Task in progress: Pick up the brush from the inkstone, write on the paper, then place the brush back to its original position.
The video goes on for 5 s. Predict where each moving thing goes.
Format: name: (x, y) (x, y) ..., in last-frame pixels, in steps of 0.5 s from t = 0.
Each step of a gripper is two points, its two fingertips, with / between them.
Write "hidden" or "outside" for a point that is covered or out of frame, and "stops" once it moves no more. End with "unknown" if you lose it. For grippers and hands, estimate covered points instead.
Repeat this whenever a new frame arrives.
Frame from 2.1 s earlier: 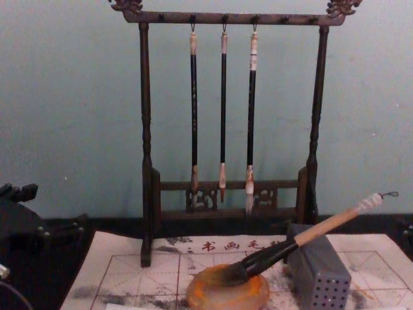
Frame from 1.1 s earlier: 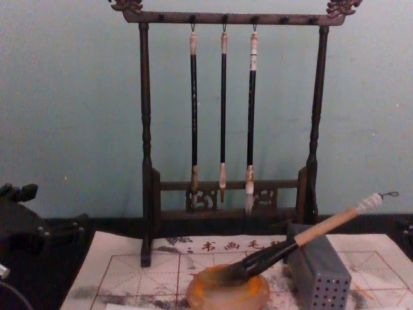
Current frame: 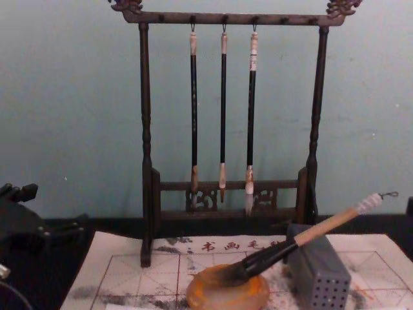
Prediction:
right gripper: (408, 205)/(412, 240) (390, 201)/(408, 242) (371, 198)/(391, 239) (352, 194)/(377, 237) (337, 189)/(368, 237) (328, 191)/(359, 238) (327, 193)/(357, 239) (327, 193)/(357, 239) (327, 194)/(357, 239) (329, 197)/(354, 235) (332, 203)/(347, 225)

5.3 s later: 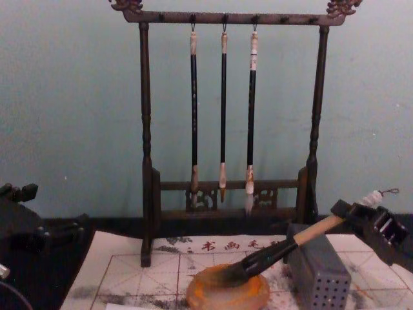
large calligraphy brush with wooden handle: (290, 243) (290, 243) (291, 231) (301, 216) (307, 230) (313, 254) (323, 276) (335, 291) (342, 307) stops
right gripper: (334, 207)/(343, 220) (334, 207)/(343, 220) (337, 193)/(345, 207) (350, 172)/(357, 185) (357, 177)/(364, 188) (362, 189)/(368, 198) (368, 201)/(375, 209) (376, 209)/(383, 216) (379, 221)/(386, 228) (378, 226)/(385, 232) (379, 229)/(385, 236)

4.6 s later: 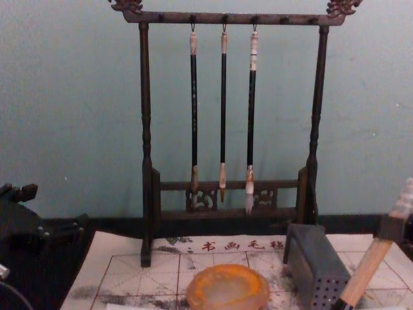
large calligraphy brush with wooden handle: (339, 309) (343, 309) (351, 309) (359, 309) (367, 309) (382, 309) (388, 307) (394, 304) (395, 300) (392, 284) (371, 260)
right gripper: (378, 227)/(385, 233) (379, 231)/(385, 237) (381, 240)/(387, 246) (383, 251)/(390, 256) (391, 256)/(398, 262) outside outside outside outside outside outside

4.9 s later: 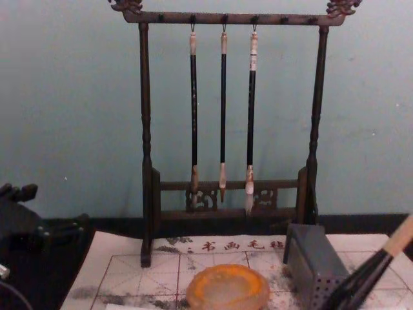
large calligraphy brush with wooden handle: (378, 263) (342, 247) (309, 234) (299, 234) (298, 237) (299, 243) (300, 248) stops
right gripper: outside outside (354, 177)/(361, 188) (341, 184)/(348, 195) (340, 191)/(347, 203) (343, 199)/(350, 211) (346, 206)/(353, 218) (345, 206)/(353, 218) (340, 202)/(363, 229) (338, 199)/(369, 233) (337, 196)/(372, 235)

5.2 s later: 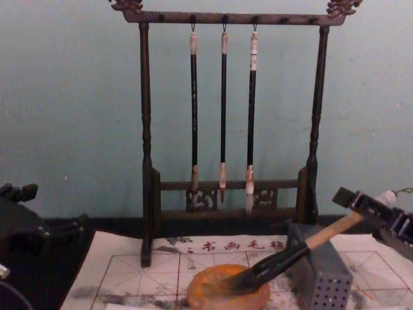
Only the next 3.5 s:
right gripper: (336, 195)/(374, 236) (351, 207)/(381, 238) (368, 240)/(385, 256) (374, 258)/(386, 270) (376, 261)/(387, 274) (378, 264)/(387, 278) stops

